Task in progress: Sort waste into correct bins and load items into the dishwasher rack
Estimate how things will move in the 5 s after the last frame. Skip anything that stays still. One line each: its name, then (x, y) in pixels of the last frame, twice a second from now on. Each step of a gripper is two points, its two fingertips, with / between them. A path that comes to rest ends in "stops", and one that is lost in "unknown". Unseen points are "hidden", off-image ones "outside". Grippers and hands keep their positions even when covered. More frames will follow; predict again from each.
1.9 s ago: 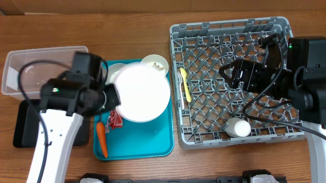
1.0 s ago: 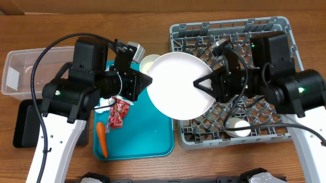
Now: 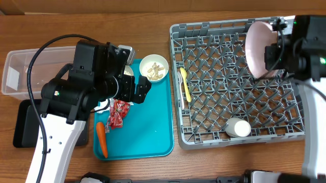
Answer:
pale pink plate: (262, 50) (260, 58) (259, 63) stops
red wrapper: (117, 113) (117, 113) (117, 113) (117, 113) (117, 114) (116, 112) (90, 83) (73, 78) stops
robot's left gripper: (123, 80)/(150, 86) (123, 80)/(150, 85) (118, 87)/(146, 91) (104, 103)/(132, 100) (109, 114)/(131, 109) (116, 115)/(116, 115) (74, 72)/(75, 72) (71, 79)/(89, 72) (107, 94)/(124, 91) (112, 99)/(124, 97) (117, 102)/(120, 102)
robot's right gripper: (274, 52)/(277, 52) (266, 62)/(269, 61) (261, 43)/(294, 42) (233, 53)/(255, 53) (222, 62)/(244, 61) (223, 63)/(246, 63) (224, 62)/(247, 62) (224, 63)/(247, 63) (226, 66)/(250, 66) stops

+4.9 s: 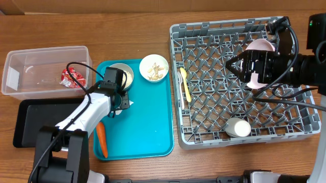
crumpled white napkin: (115, 103) (107, 95) (76, 72) (74, 75) stops
orange carrot: (102, 139) (102, 139) (102, 139) (102, 139) (102, 139) (103, 138) (105, 137) (97, 124) (72, 118) (67, 116) (71, 114)
robot's left gripper: (115, 103)/(122, 102) (115, 105)/(115, 105) (75, 66)/(75, 66) (73, 89)/(84, 84) (98, 127)/(111, 121) (98, 141)/(110, 134) (102, 137)/(107, 134) (95, 123)/(100, 120) (54, 115)/(58, 110) (65, 116)/(68, 108) (62, 101)/(72, 87)

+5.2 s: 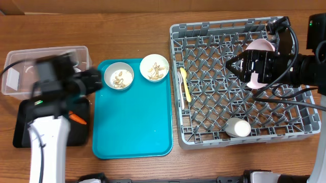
light grey bowl: (119, 77) (119, 77) (119, 77) (118, 76) (118, 74) (108, 79) (87, 91) (65, 104) (50, 113) (46, 116) (45, 112)
robot's left gripper: (88, 79)/(105, 74) (127, 77)/(143, 81) (129, 74)/(142, 76) (129, 77)/(139, 79) (130, 76)/(133, 77) (128, 81)/(129, 81) (122, 81)/(123, 81) (73, 90)/(73, 90) (51, 104)/(51, 104) (50, 114)/(50, 114) (49, 113)/(49, 113)
robot's right gripper: (227, 66)/(251, 66) (227, 66)/(251, 67) (227, 65)/(252, 66) (234, 61)/(262, 62) stops

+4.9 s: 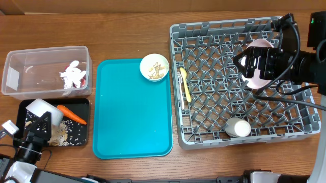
light grey bowl: (45, 112) (45, 113) (44, 113) (43, 113) (43, 113) (45, 111) (46, 106) (55, 103) (64, 94) (89, 59) (160, 48)
robot's left gripper: (49, 113)/(49, 113) (50, 113)/(50, 113) (49, 114)/(49, 114) (49, 113)/(49, 113) (49, 113)/(49, 113) (53, 112)/(53, 112) (53, 110)/(53, 110) (57, 108)/(57, 108) (68, 103)/(68, 103) (99, 72)/(99, 72) (164, 53)/(164, 53)

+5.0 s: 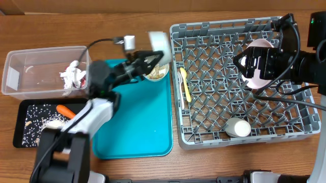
light grey bowl: (160, 48) (190, 51) (194, 54) (198, 57) (199, 60) (195, 61) (190, 62) (187, 63) stops
robot's left gripper: (164, 53)/(164, 53) (193, 53)/(193, 53) (195, 57)/(195, 57) (200, 57)/(200, 57) (202, 62)/(202, 62) (189, 63)/(190, 63) (173, 61)/(178, 58) (168, 60)/(173, 56) (126, 66)/(149, 60) (121, 65)/(142, 62) (156, 61)/(167, 65)

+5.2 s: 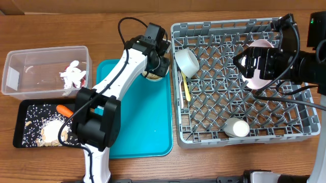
cream white bowl: (154, 68) (154, 68) (149, 70) (143, 72) (139, 75) (134, 82) (115, 82) (75, 83) (54, 94) (48, 106) (42, 119)
robot's left gripper: (155, 67)/(166, 71) (156, 71)/(164, 77) (156, 76)/(162, 80) (149, 83)/(153, 85) (150, 82)/(154, 82) (150, 79)/(151, 79) (135, 77)/(135, 77) (82, 72)/(82, 72) (54, 93)/(54, 92) (42, 119)/(42, 119) (45, 120)/(45, 120)

